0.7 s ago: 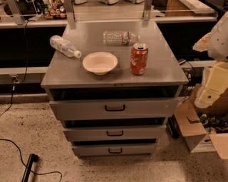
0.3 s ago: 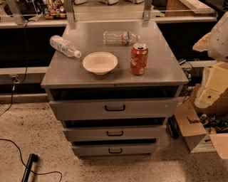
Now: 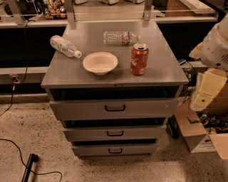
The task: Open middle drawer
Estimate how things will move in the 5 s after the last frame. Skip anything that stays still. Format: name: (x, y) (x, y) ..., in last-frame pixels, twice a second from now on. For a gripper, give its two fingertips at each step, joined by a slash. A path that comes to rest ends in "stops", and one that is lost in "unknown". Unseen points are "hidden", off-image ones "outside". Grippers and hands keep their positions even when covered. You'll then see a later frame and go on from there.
robot gripper: (190, 56)/(193, 109) (186, 66)/(192, 120) (182, 69)/(186, 123) (198, 89)/(196, 150) (195, 97)/(191, 157) (178, 105)/(177, 159) (167, 115)/(167, 167) (159, 121)/(160, 172) (151, 130)/(153, 178) (146, 137)/(147, 181) (143, 134)/(144, 177)

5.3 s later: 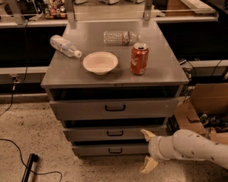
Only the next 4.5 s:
gray drawer with black handle: (115, 132) (115, 132) (115, 132) (115, 132) (115, 132) (115, 134) (115, 139) (115, 144) (115, 145) (115, 145)
robot gripper: (141, 130)/(142, 172) (140, 125)/(141, 164) (139, 123)/(141, 159) (139, 122)/(140, 154) (138, 123)/(138, 147) (137, 127)/(137, 146) (136, 139)/(137, 155) (137, 146)/(140, 167) (142, 145)/(149, 181) (143, 141)/(149, 181)

